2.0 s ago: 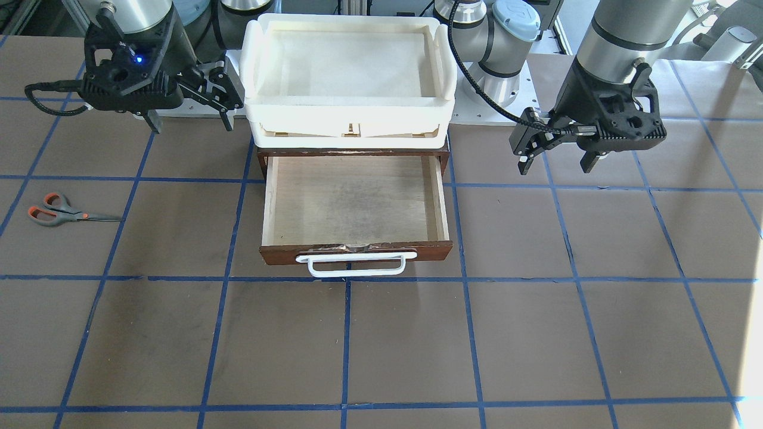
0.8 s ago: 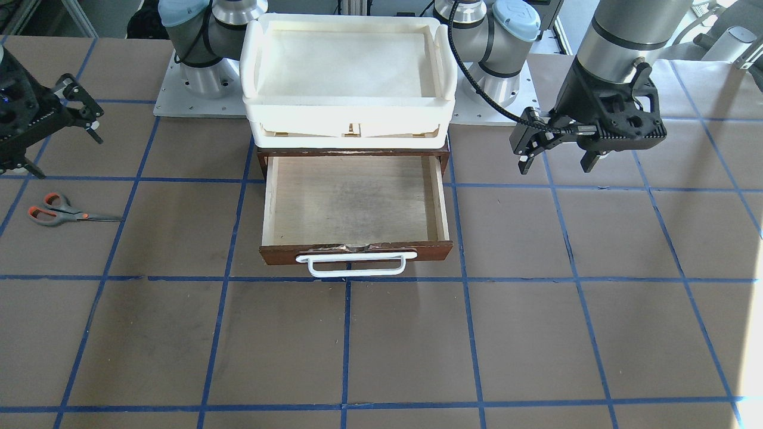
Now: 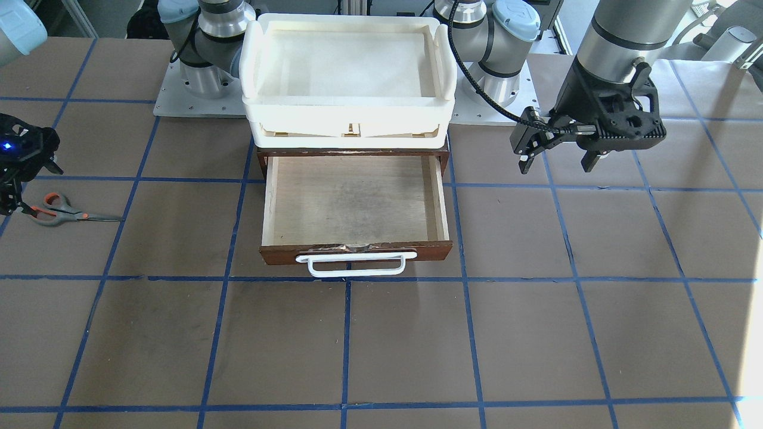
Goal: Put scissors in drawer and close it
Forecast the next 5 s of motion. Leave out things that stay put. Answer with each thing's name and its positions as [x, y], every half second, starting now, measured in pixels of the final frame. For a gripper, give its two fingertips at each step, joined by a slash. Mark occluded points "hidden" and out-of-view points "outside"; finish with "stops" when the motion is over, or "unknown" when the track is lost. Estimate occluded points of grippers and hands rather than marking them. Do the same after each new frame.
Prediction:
orange and gray scissors: [67, 213] [67, 213] [67, 213] [67, 213] [67, 213] [64, 214] [38, 219] [13, 225] [58, 223] [137, 218] [215, 213]
robot's right gripper: [86, 175]/[65, 210] [97, 188]/[79, 222] [103, 200]/[86, 234] [111, 198]/[97, 229] [107, 200]/[98, 222] [107, 200]/[99, 220] [104, 205]/[99, 217] [63, 215]/[57, 226] [6, 232]/outside [77, 232]/[68, 247] [230, 207]/[222, 222]

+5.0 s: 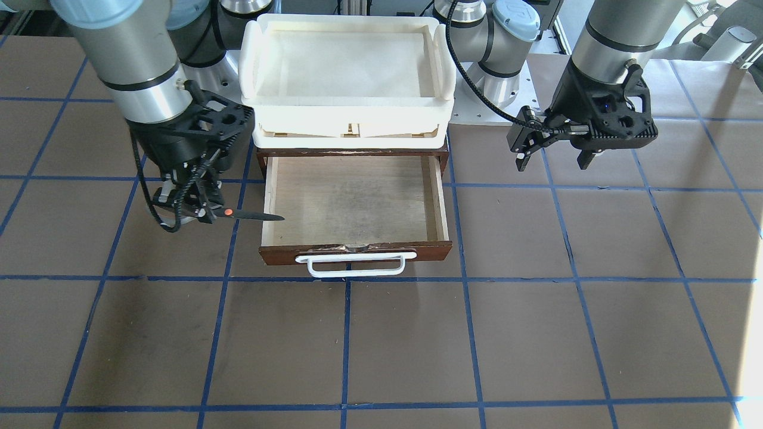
orange and gray scissors: [218, 213] [277, 212] [336, 211] [347, 212] [350, 213] stops
robot's right gripper: [235, 206]/[227, 221] [335, 195]/[329, 209] [360, 201]/[357, 214] [362, 204]/[361, 217] [365, 205]/[363, 218] [372, 203]/[370, 216] [372, 204]/[371, 217] [370, 205]/[369, 217] [370, 205]/[368, 218] [371, 200]/[368, 221] [378, 190]/[370, 230]

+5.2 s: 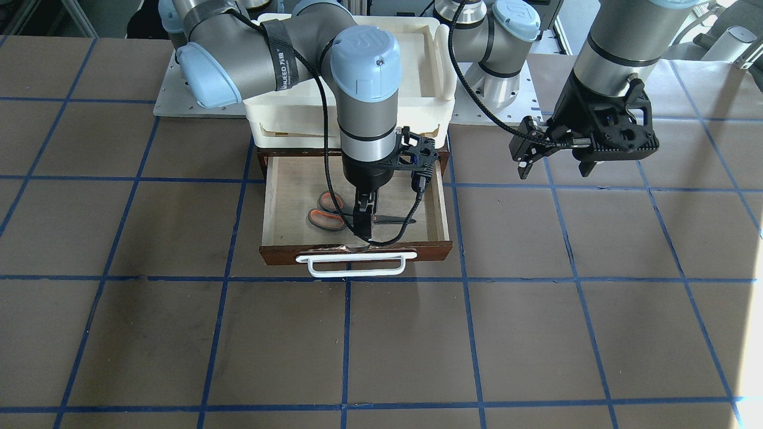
orange and gray scissors: [354, 216] [354, 216] [354, 216] [354, 216] [354, 216] [354, 216] [354, 216] [354, 216] [354, 215] [354, 206] [354, 197]
wooden drawer with white handle: [355, 211] [355, 211] [355, 211] [355, 211] [355, 211] [355, 211] [355, 211] [355, 211] [355, 210] [355, 201] [355, 192]
robot's left gripper: [583, 167]/[526, 170] [586, 180]/[529, 184] [584, 196]/[527, 200] [560, 237]/[504, 242] [493, 266]/[440, 275] [439, 279]/[392, 292] [419, 279]/[374, 292] [416, 271]/[372, 283] [417, 262]/[372, 275] [419, 246]/[374, 259] [422, 234]/[376, 247]
robot's right gripper: [379, 190]/[371, 230] [323, 180]/[302, 223] [259, 158]/[215, 194] [238, 152]/[180, 172] [228, 153]/[168, 161] [220, 157]/[157, 163] [224, 156]/[163, 163] [227, 156]/[166, 163] stops

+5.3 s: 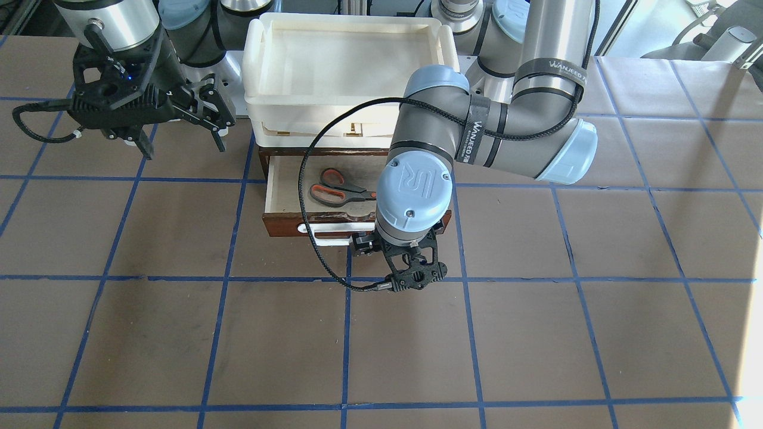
wooden drawer with white handle: [355, 187] [355, 182] [354, 177] [354, 171] [354, 164] [353, 157] [353, 151] stops
robot's left gripper: [423, 227]/[378, 240] [423, 216]/[378, 229] [419, 211]/[376, 225] [417, 216]/[374, 230] [415, 202]/[372, 216] [413, 187]/[370, 202] [412, 176]/[370, 191] [413, 170]/[372, 184] [413, 169]/[372, 183] [410, 173]/[369, 187] [410, 203]/[365, 215]

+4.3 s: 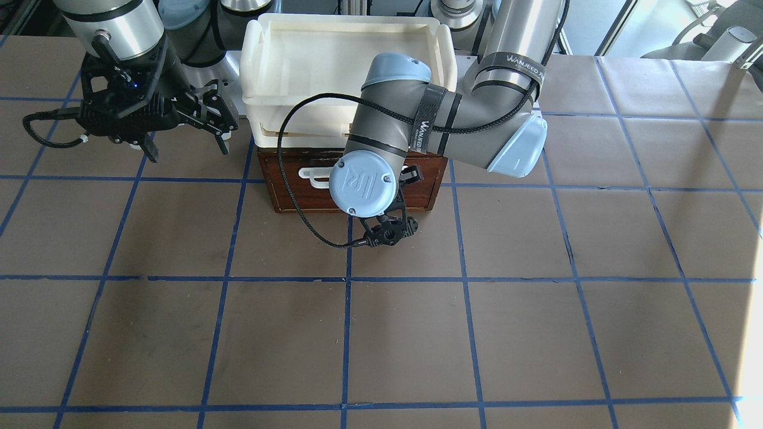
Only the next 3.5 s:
robot's left gripper: [411, 169]/[370, 184] [408, 191]/[364, 205] [436, 226]/[386, 233] [527, 230]/[469, 234] [570, 197]/[508, 203] [584, 168]/[525, 175] [583, 147]/[525, 154] [578, 140]/[522, 147]

